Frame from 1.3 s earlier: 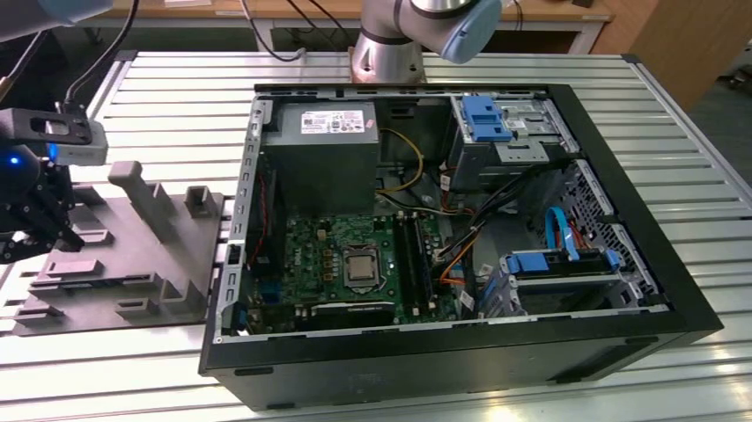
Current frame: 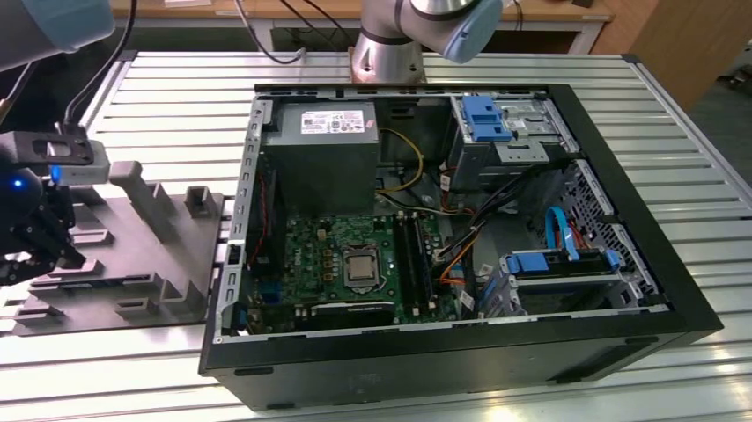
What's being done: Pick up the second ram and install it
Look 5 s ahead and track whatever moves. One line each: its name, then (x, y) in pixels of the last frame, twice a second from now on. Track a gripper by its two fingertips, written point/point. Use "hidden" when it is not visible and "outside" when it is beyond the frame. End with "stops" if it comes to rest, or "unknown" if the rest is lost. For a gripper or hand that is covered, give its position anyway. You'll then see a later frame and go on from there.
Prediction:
gripper: (85, 272)/(85, 273) (86, 278)/(86, 278) (87, 281)/(87, 281) (89, 283)/(89, 283) (88, 285)/(88, 285) (89, 286)/(89, 286) (89, 286)/(89, 286) (90, 282)/(88, 291) (92, 274)/(85, 298) stops

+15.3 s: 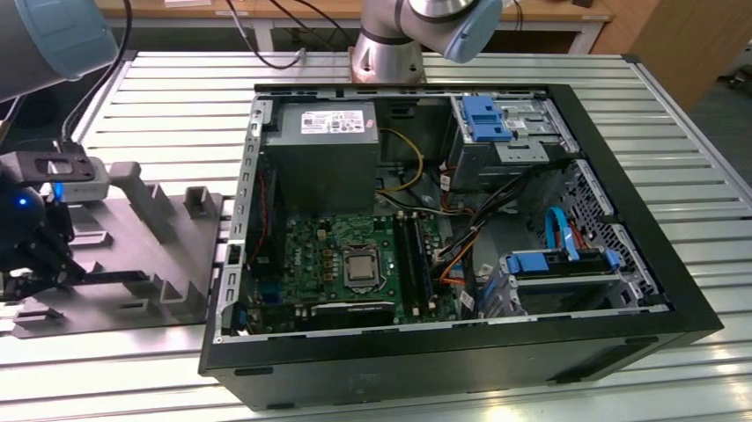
RAM stick: (86, 279) (82, 275) (78, 271) (75, 267) (68, 260) (63, 255) (58, 250) (53, 245) (49, 241) (45, 237) (41, 232)
gripper: (85, 284)/(84, 286) (81, 281)/(80, 283) (76, 277)/(75, 279) (70, 273)/(70, 275) (64, 268)/(63, 270) (58, 263)/(57, 265) (51, 258)/(50, 260) (45, 253)/(44, 255) (40, 249)/(39, 251) (36, 246)/(35, 248) (32, 243)/(31, 245)

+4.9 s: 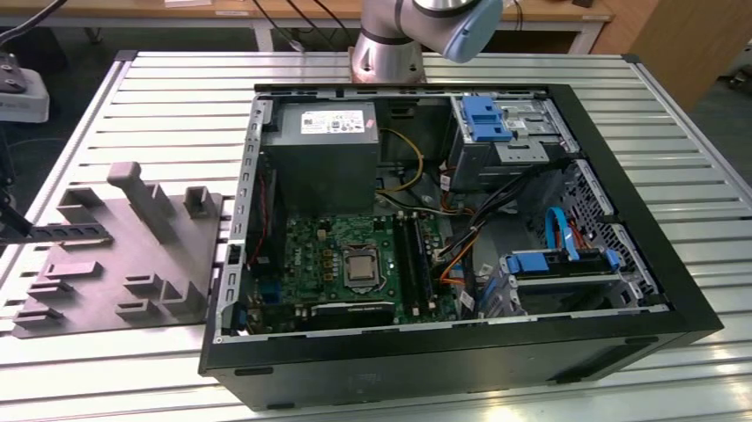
RAM stick: (42, 233) (38, 228) (33, 224) (25, 217) (18, 212) (10, 203) (4, 195) (0, 186) (0, 177) (0, 167) (0, 167)
gripper: (33, 243)/(32, 245) (28, 239)/(27, 241) (22, 234)/(21, 236) (15, 228)/(14, 231) (7, 222)/(6, 225) outside outside outside outside outside outside

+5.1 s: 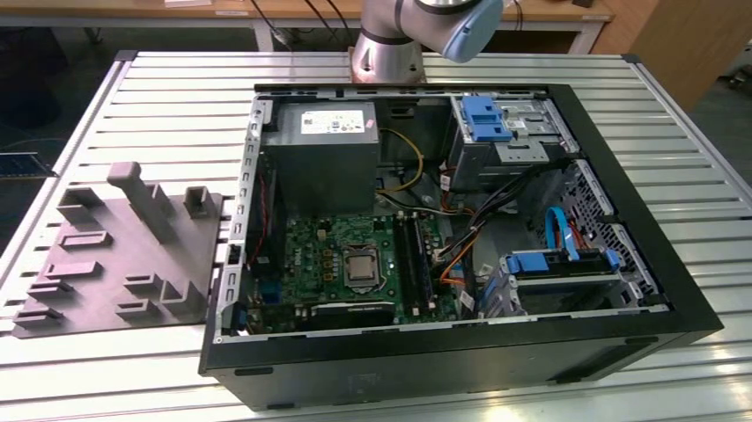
RAM stick: (0, 166) (0, 166) (5, 165) (17, 165) (44, 165) (65, 164) (88, 164) (112, 163) (135, 163) (159, 162) (182, 162)
gripper: outside outside outside outside (26, 177)/(25, 180) (52, 176)/(51, 179) (78, 175)/(77, 177) (102, 174)/(101, 177) (126, 173)/(125, 176) (151, 173)/(150, 175) (177, 172)/(176, 174)

